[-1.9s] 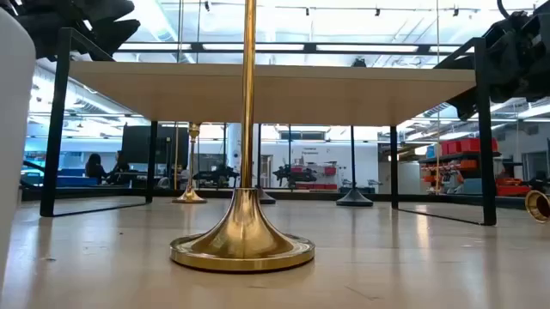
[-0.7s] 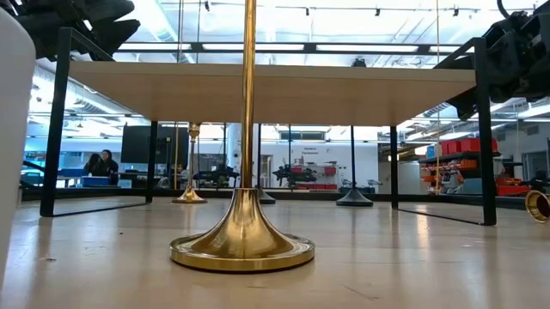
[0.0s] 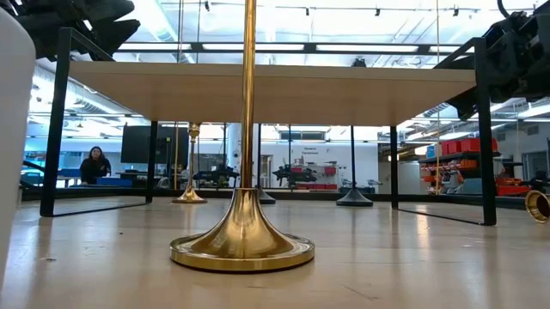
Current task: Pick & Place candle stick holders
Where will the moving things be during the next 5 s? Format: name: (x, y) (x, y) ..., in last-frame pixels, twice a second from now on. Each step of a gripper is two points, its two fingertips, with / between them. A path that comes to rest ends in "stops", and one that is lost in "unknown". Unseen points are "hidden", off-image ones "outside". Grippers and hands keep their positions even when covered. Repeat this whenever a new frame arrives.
wooden shelf with black frame: (272, 103) (272, 103) (272, 103) (272, 103) (272, 103) (272, 103) (272, 103) (264, 102) (261, 102) (255, 101) (253, 101)
robot's right gripper: (436, 74)/(422, 92) (435, 52)/(421, 71) (424, 66)/(435, 74) (411, 84)/(425, 87) (386, 120)/(392, 129) (376, 104)/(379, 118) (366, 130)/(369, 138) (353, 134)/(356, 142) (352, 130)/(356, 137) (344, 124)/(348, 132) (344, 130)/(346, 135)

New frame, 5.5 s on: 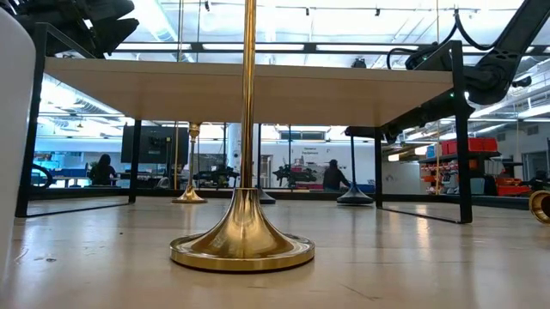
black candlestick holder: (353, 154) (345, 129) (334, 91) (324, 54) (294, 48) (276, 48) (269, 48) (267, 48) stops
robot's right gripper: (345, 132)/(345, 132) (341, 107)/(341, 107) (344, 46)/(344, 46) (332, 9)/(332, 9) (289, 10)/(289, 10) (267, 14)/(267, 14) (266, 10)/(266, 10) (259, 15)/(259, 15) (261, 14)/(261, 14) (261, 13)/(261, 13) (259, 8)/(262, 16)

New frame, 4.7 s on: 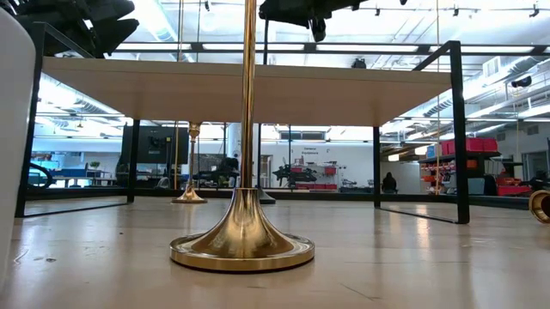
robot's right gripper: (260, 12)/(261, 14) (259, 6)/(263, 19) (268, 15)/(276, 31) (301, 60)/(311, 64) (306, 95)/(316, 99) (305, 96)/(314, 102) (279, 114)/(287, 121) (263, 122)/(270, 130) (258, 114)/(266, 122) (255, 111)/(263, 120) (253, 117)/(261, 126)

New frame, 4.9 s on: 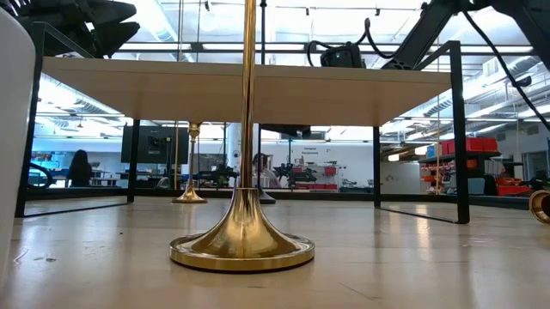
black candlestick holder: (260, 154) (260, 154) (260, 154) (260, 154) (260, 154) (260, 154) (261, 154) (270, 130) (290, 87) (317, 56) (330, 51)
robot's right gripper: (253, 117)/(261, 125) (252, 120)/(261, 128) (251, 119)/(261, 127) (244, 121)/(254, 129) (246, 122)/(253, 128) (250, 127)/(252, 128) (252, 129)/(253, 130) (258, 111)/(259, 112) (282, 57)/(283, 58) (307, 23)/(308, 24) (312, 11)/(312, 12)

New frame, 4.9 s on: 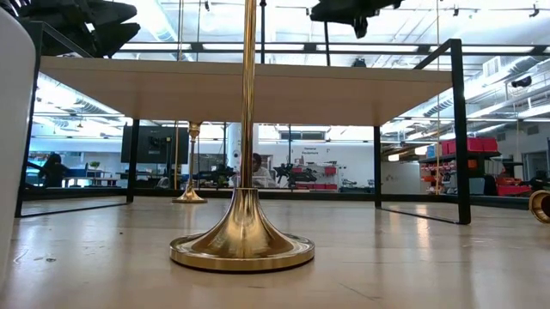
black candlestick holder: (328, 52) (337, 50) (345, 48) (354, 46) (351, 49) stops
robot's left gripper: (140, 31)/(137, 17) (140, 31)/(137, 17) (140, 32)/(138, 18) (140, 32)/(138, 18) (140, 32)/(138, 18) (140, 32)/(138, 18) (140, 32)/(138, 18) (140, 32)/(138, 18) (142, 37)/(140, 24) (138, 60)/(145, 53) (152, 78)/(160, 74)
robot's right gripper: (311, 14)/(311, 16) (319, 6)/(320, 7) outside/(339, 1) (338, 7)/(338, 9) (331, 14)/(331, 15) (331, 11)/(331, 17) (330, 6)/(331, 16) (330, 1)/(331, 16) stops

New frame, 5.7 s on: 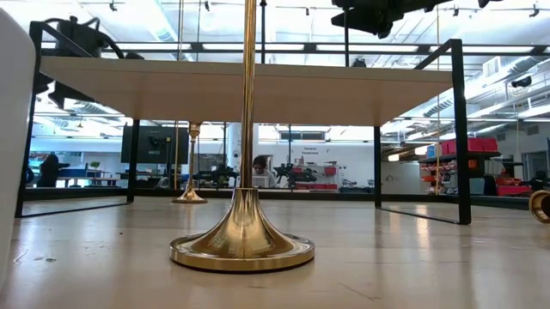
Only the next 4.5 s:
short gold candlestick holder: (192, 164) (192, 164) (192, 164) (192, 164) (192, 164) (192, 164) (190, 163) (191, 142) (192, 108) (192, 64)
robot's left gripper: (177, 110)/(182, 109) (185, 134)/(187, 132) (186, 142)/(186, 140) (185, 147)/(183, 144) (191, 136)/(189, 133) (203, 147)/(201, 143) (208, 153)/(207, 152) (207, 150)/(207, 150) (206, 102)/(206, 101) (201, 51)/(200, 50)

